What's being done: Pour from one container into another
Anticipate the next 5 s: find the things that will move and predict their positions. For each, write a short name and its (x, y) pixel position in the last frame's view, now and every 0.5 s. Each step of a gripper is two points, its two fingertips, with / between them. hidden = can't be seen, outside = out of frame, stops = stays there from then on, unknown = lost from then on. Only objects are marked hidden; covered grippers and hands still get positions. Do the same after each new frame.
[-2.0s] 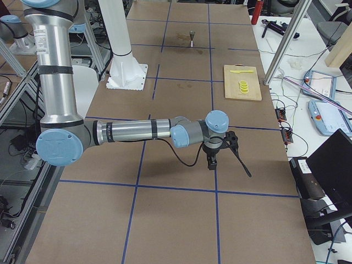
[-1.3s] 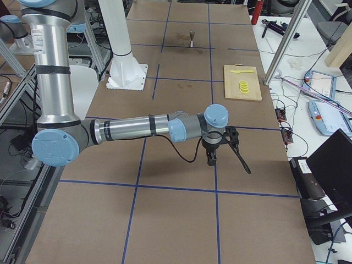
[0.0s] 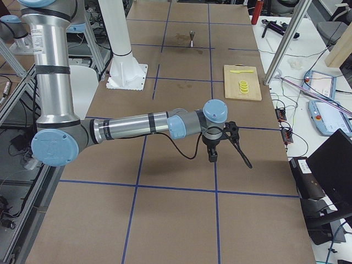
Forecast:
robot's left gripper: (201, 2)/(198, 6) (202, 2)/(199, 6) (205, 8)/(202, 11) (205, 9)/(203, 13) (200, 15)/(199, 20) (193, 21)/(193, 26) (188, 26)/(189, 30) (186, 30)/(186, 34) (186, 32)/(186, 38) (186, 36)/(186, 42) (186, 41)/(186, 47)
robot's right gripper: (207, 142)/(211, 159) (207, 142)/(211, 159) (207, 142)/(211, 159) (207, 142)/(211, 159) (206, 142)/(210, 159) (206, 136)/(209, 153) (206, 132)/(210, 149) stops

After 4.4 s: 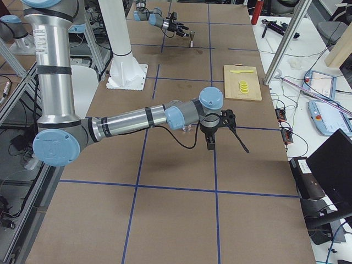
robot's left gripper: (186, 35)/(186, 41) (186, 40)/(186, 46) (186, 43)/(186, 48) (188, 42)/(188, 47) (190, 41)/(190, 46) (191, 42)/(191, 46) (191, 44)/(192, 46) (192, 44)/(192, 45) (193, 41)/(193, 43) (194, 40)/(193, 41) (197, 42)/(196, 43)
robot's right gripper: (206, 131)/(209, 148) (206, 132)/(209, 148) (206, 131)/(210, 147) (206, 131)/(210, 148) (206, 132)/(210, 148) (206, 132)/(210, 148) (206, 132)/(210, 148) (206, 131)/(210, 148) (206, 130)/(210, 146) (207, 127)/(212, 143) (211, 119)/(216, 134)

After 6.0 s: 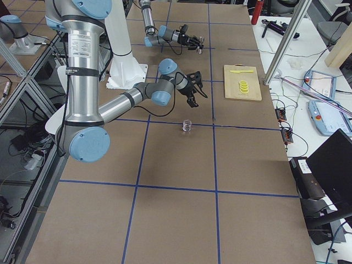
steel jigger: (201, 45) (202, 47) (202, 48) (202, 48) (202, 48) (202, 48) (202, 48) (202, 48) (202, 50) (201, 51) (201, 53)
small clear glass: (187, 126) (187, 126) (187, 126) (187, 126) (187, 126) (187, 126) (187, 126) (187, 126) (189, 116) (192, 105) (194, 93)
robot's left gripper: (201, 50)/(200, 52) (202, 52)/(201, 54) (202, 54)/(201, 56) (202, 54)/(201, 56) (202, 54)/(202, 56) (202, 54)/(202, 56) (202, 54)/(202, 56) (202, 54)/(202, 56) (202, 54)/(202, 56) (202, 55)/(201, 57) (201, 59)/(200, 60)
robot's right gripper: (196, 94)/(198, 106) (184, 102)/(183, 114) (182, 110)/(180, 122) (182, 116)/(181, 128) (183, 118)/(181, 129) (185, 120)/(183, 131) (189, 122)/(187, 132) (190, 124)/(188, 132) (191, 124)/(190, 130) (193, 113)/(193, 118) (197, 93)/(197, 98)

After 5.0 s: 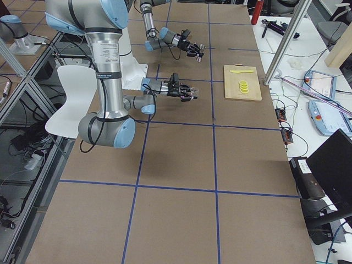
steel jigger: (201, 53) (200, 55) (200, 57) (198, 58) (196, 60) (195, 61) (196, 62) stops
small clear glass: (194, 93) (194, 78) (195, 62) (198, 57) (200, 52) stops
robot's left gripper: (201, 59)/(200, 60) (200, 61)/(199, 63) (200, 64)/(198, 65) (199, 64)/(197, 66) (196, 65)/(195, 67) (196, 67)/(195, 69) stops
robot's right gripper: (197, 93)/(197, 98) (195, 77)/(197, 81) (195, 63)/(197, 68) (198, 55)/(200, 59) (202, 51)/(205, 54) (201, 52)/(203, 54) (200, 53)/(203, 55) stops

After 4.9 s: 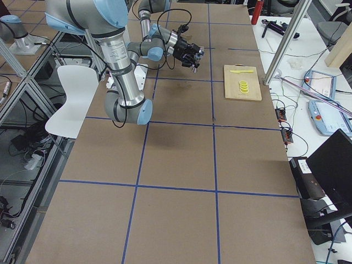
steel jigger: (196, 64) (196, 64) (196, 64) (196, 64) (196, 64) (196, 64) (196, 64) (196, 64) (196, 64) (196, 64) (195, 55)
robot's right gripper: (200, 56)/(204, 55) (200, 56)/(204, 54) (201, 56)/(205, 53) (201, 55)/(205, 51) (202, 53)/(206, 49) (202, 53)/(207, 48) (203, 50)/(207, 45) (203, 50)/(207, 45) (203, 49)/(207, 44) (203, 50)/(207, 46) (203, 57)/(206, 56)

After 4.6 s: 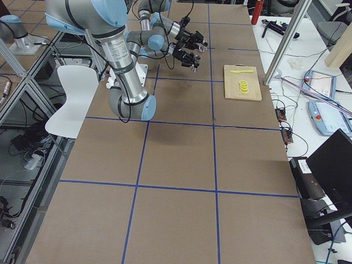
steel jigger: (196, 64) (195, 54) (194, 44) (192, 35) (192, 33) (192, 31) (191, 30) (188, 32) (186, 34) (185, 36) (184, 37)
small clear glass: (202, 48) (202, 55) (201, 62) (201, 69) stops
robot's left gripper: (196, 69)/(195, 71) (196, 63)/(195, 65) (195, 51)/(194, 53) (192, 40)/(191, 41) (191, 34)/(190, 36) (192, 34)/(191, 35) (190, 36)/(190, 38) (188, 39)/(187, 40) (185, 40)/(184, 41) (184, 42)/(184, 43) (184, 43)/(183, 45)
robot's right gripper: (203, 50)/(207, 47) (203, 58)/(206, 58) (201, 68)/(204, 70) (201, 71)/(204, 73) stops

